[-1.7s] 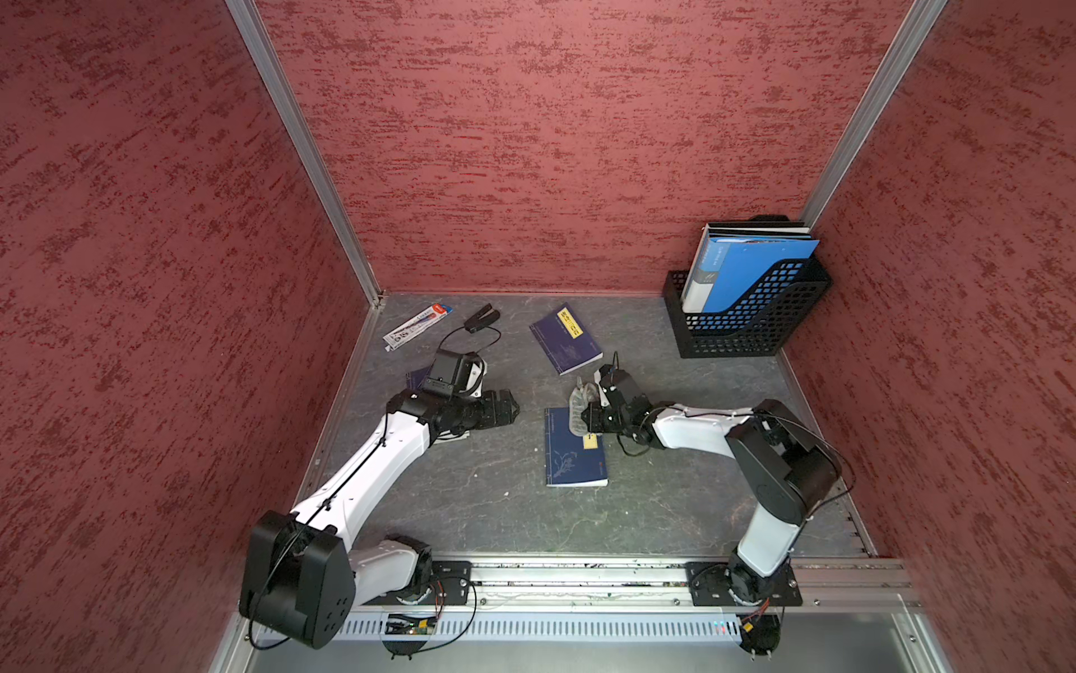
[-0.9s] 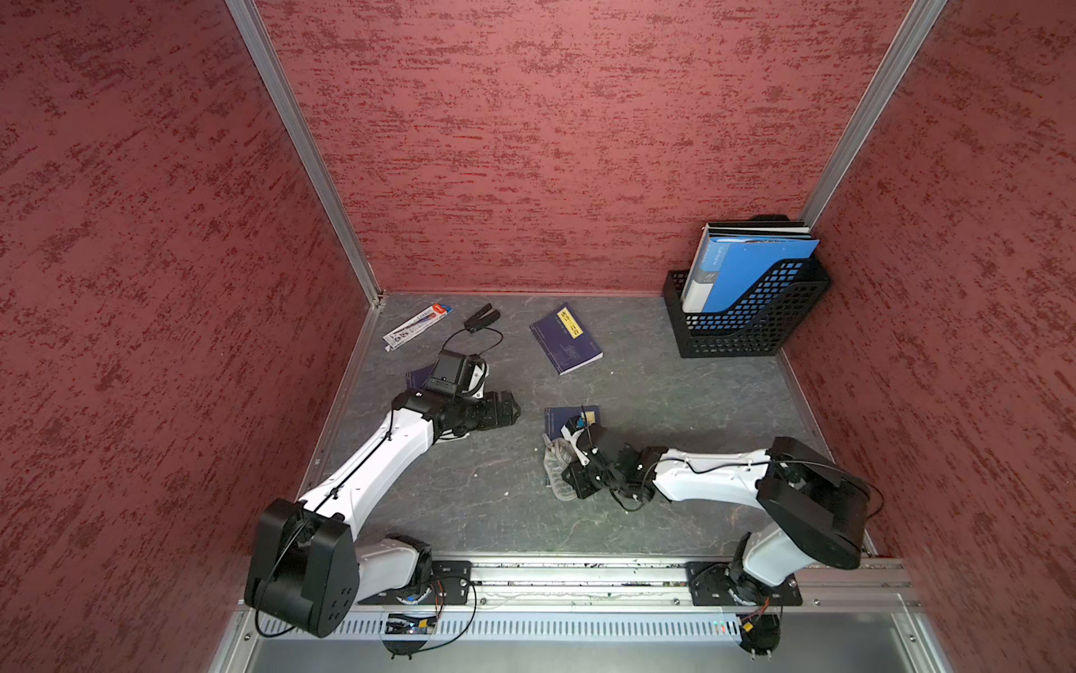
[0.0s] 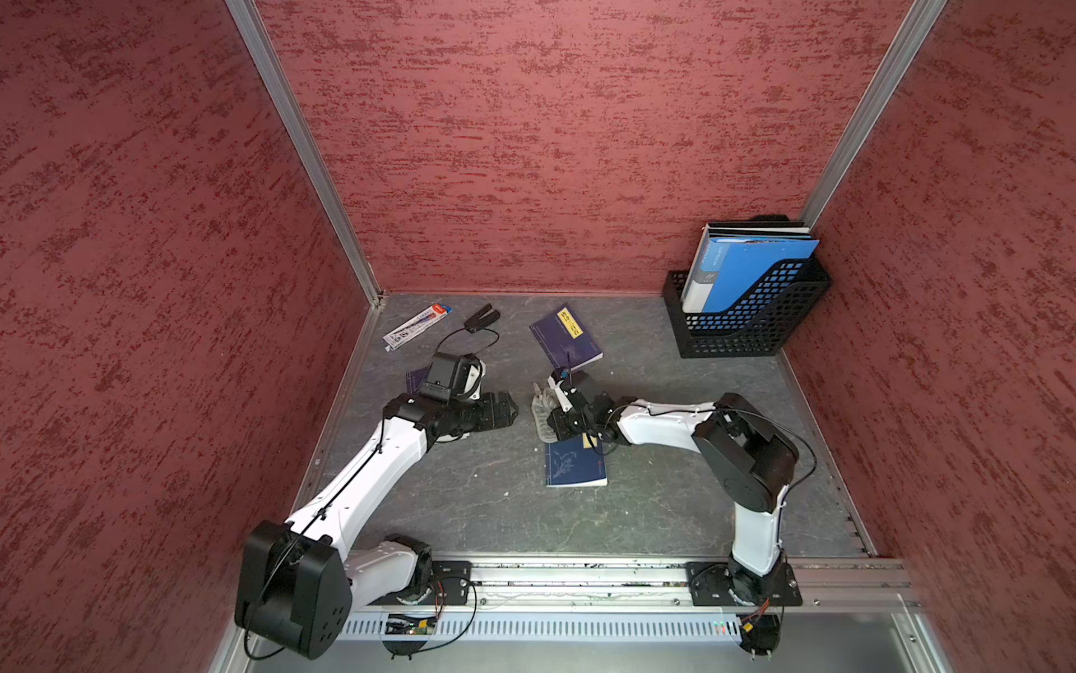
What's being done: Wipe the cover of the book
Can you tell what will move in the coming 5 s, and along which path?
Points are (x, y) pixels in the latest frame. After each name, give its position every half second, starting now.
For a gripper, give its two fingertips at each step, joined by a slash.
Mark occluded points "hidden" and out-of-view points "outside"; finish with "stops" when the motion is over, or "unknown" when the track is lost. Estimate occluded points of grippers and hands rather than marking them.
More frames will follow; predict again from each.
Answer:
grey cloth: (546, 414) (555, 468) (562, 416) (572, 442) (610, 453) (648, 408) (651, 422) stops
robot's left gripper: (481, 418)/(517, 411) (481, 420)/(517, 412) (482, 419)/(518, 412) (482, 424)/(517, 417) (489, 424)/(524, 417) (502, 430)/(538, 424) (512, 435)/(548, 431) (522, 442)/(555, 436) (531, 456)/(562, 450) (545, 453)/(572, 447) (550, 453)/(571, 445)
robot's right gripper: (551, 422)/(557, 420) (562, 473)/(568, 470) (568, 422)/(574, 421) (575, 451)/(582, 449) (613, 458)/(621, 457) (647, 410)/(660, 411) (645, 411)/(667, 412) (598, 423)/(617, 420) (600, 449)/(611, 448) (598, 451)/(606, 450) (596, 451)/(603, 450)

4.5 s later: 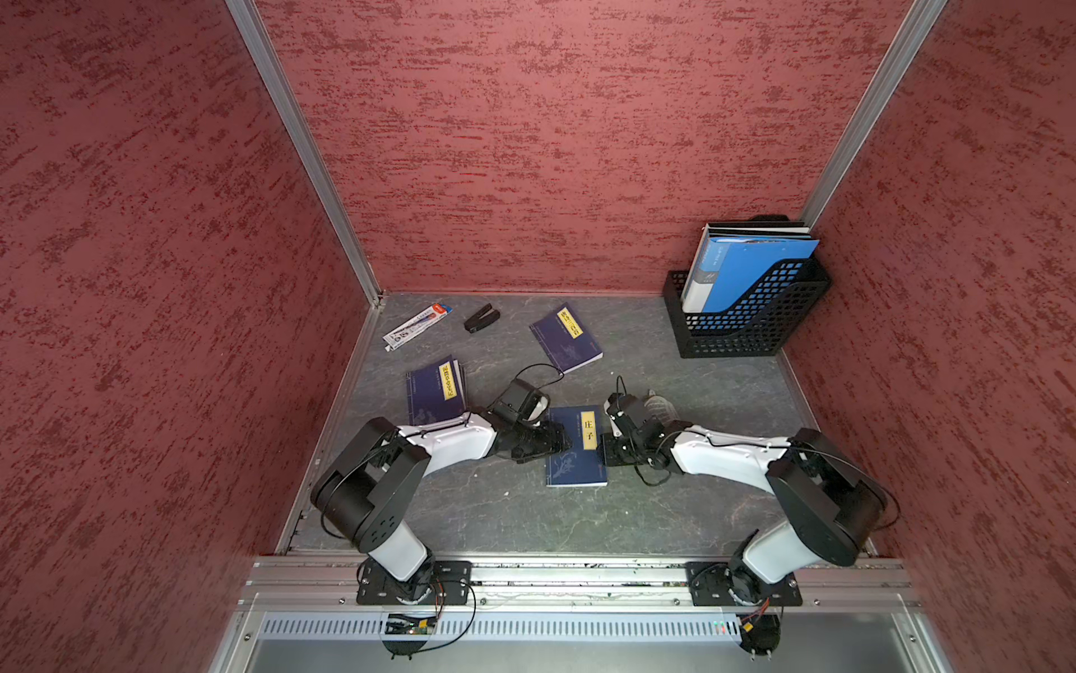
blue book with yellow label: (575, 446) (576, 445) (577, 441) (571, 432) (522, 403) (448, 379) (430, 385) (436, 393) stops
robot's left gripper: (545, 453)/(572, 447) (550, 453)/(571, 445) (556, 451)/(568, 446) (560, 444)/(563, 443) (509, 403)/(511, 402) (436, 388)/(438, 386) (415, 392)/(417, 390) (422, 400)/(424, 398) stops
robot's right gripper: (598, 451)/(606, 450) (596, 451)/(603, 450) (594, 448)/(600, 448) (590, 446)/(599, 445) (576, 408)/(596, 404) stops

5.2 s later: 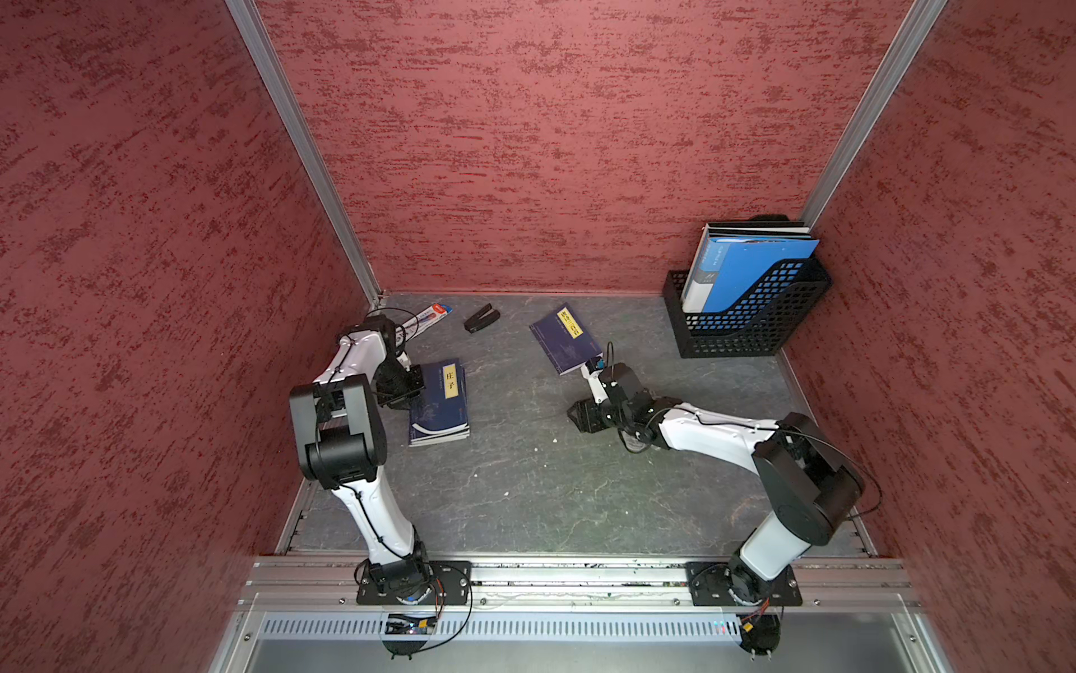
robot's left gripper: (415, 408)/(423, 405) (405, 412)/(421, 406) (398, 409)/(424, 400) (403, 405)/(428, 394) (405, 405)/(429, 394) (413, 375)/(448, 365) (491, 364)/(522, 356) (519, 365)/(546, 354) (537, 352)/(556, 341) (546, 350)/(559, 340) (552, 354)/(558, 349)
robot's right gripper: (571, 411)/(592, 404) (571, 411)/(592, 404) (571, 411)/(592, 404) (571, 413)/(592, 406) (573, 416)/(594, 409) (582, 366)/(604, 362) (586, 332)/(606, 329) (584, 342)/(600, 338) (584, 348)/(597, 346) (583, 353)/(596, 351) (587, 363)/(600, 361)

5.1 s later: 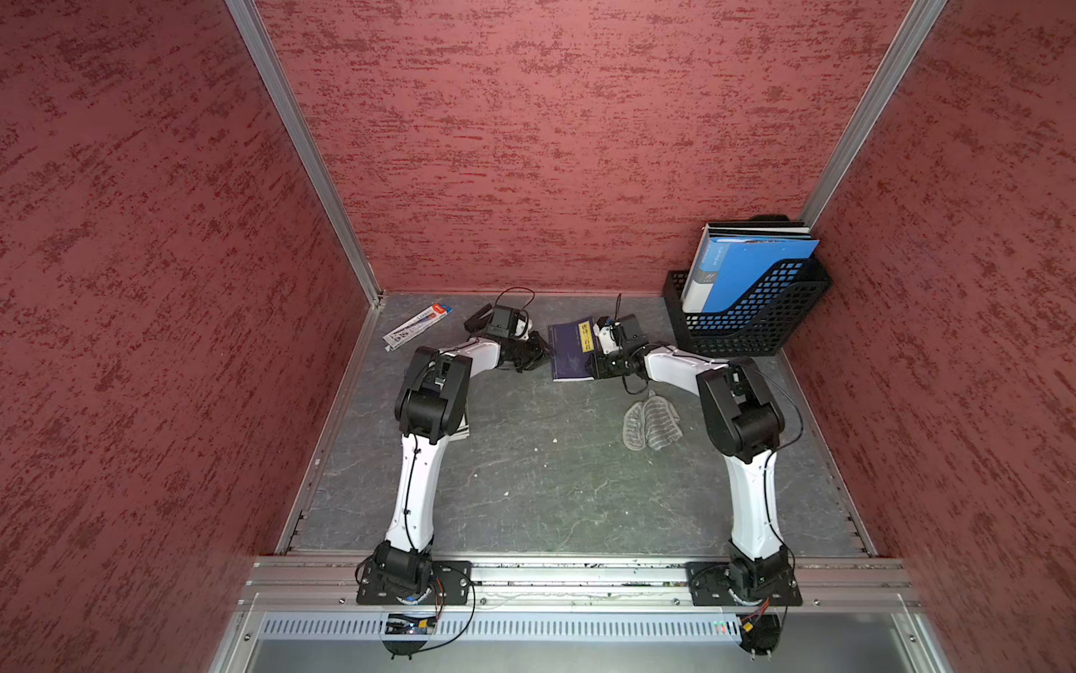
grey cloth: (651, 422) (651, 422) (651, 422) (651, 422) (650, 423) (649, 424) (634, 408) (600, 399) (578, 431) (587, 451) (585, 442)
purple book with yellow label: (573, 350) (570, 394) (570, 436) (574, 448) stops
robot's left gripper: (552, 358)/(558, 354) (566, 413)/(571, 410) (565, 456)/(568, 455) (561, 471)/(574, 468) (541, 467)/(571, 463) (517, 446)/(547, 439) (504, 441)/(533, 434) (498, 438)/(533, 431) (488, 432)/(524, 422) (482, 425)/(518, 415) (480, 425)/(516, 415)
robot's right gripper: (587, 366)/(600, 364) (579, 417)/(593, 413) (596, 433)/(616, 429) (636, 417)/(669, 416) (636, 415)/(670, 413) (640, 423)/(666, 421) (648, 405)/(654, 405) (581, 396)/(587, 395) (578, 427)/(584, 425) (584, 449)/(590, 448) (585, 440)/(591, 439)

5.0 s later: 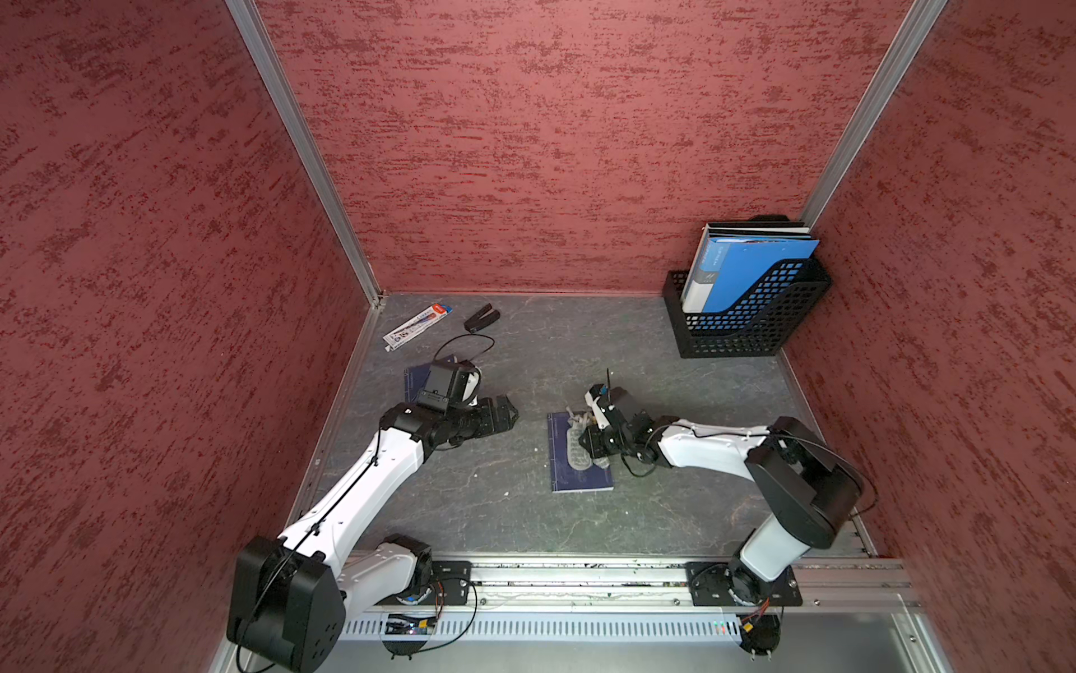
grey cloth: (585, 442) (590, 449) (583, 449) (570, 446) (565, 437) (560, 429) (557, 427) (557, 449) (557, 466) (557, 449) (557, 432)
robot's right gripper: (585, 440)/(591, 439) (586, 426)/(593, 425) (592, 473)/(599, 471) (567, 435)/(575, 433) (562, 452)/(569, 448) (559, 459)/(567, 456) (554, 418)/(561, 416) (557, 452)/(565, 448) (557, 477)/(564, 472) (563, 479)/(571, 474) (561, 441)/(569, 437)

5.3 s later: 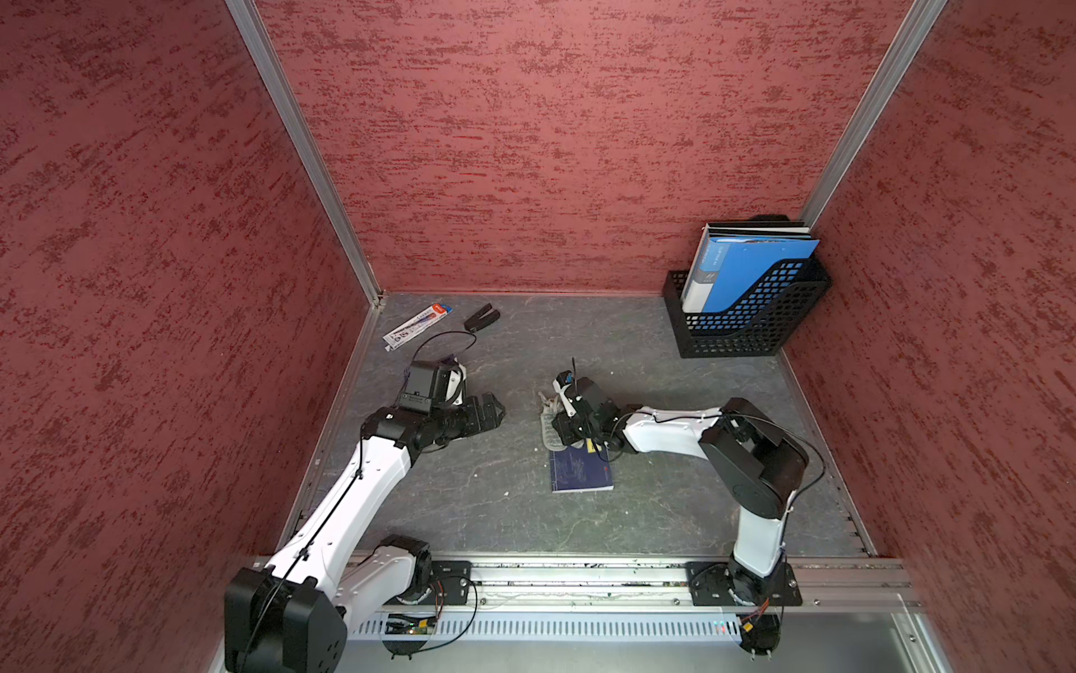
grey cloth: (557, 422) (570, 447) (571, 447) (572, 447) (577, 457) (580, 473) (585, 483) (572, 476) (554, 476) (553, 471) (557, 437)
robot's right gripper: (558, 421)/(566, 418) (568, 442)/(576, 438) (576, 469)/(585, 465) (577, 422)/(586, 421) (579, 450)/(588, 449) (578, 475)/(587, 474) (586, 485)/(594, 484) (576, 480)/(585, 479) (557, 469)/(566, 467) (553, 485)/(561, 483) (553, 425)/(561, 423)

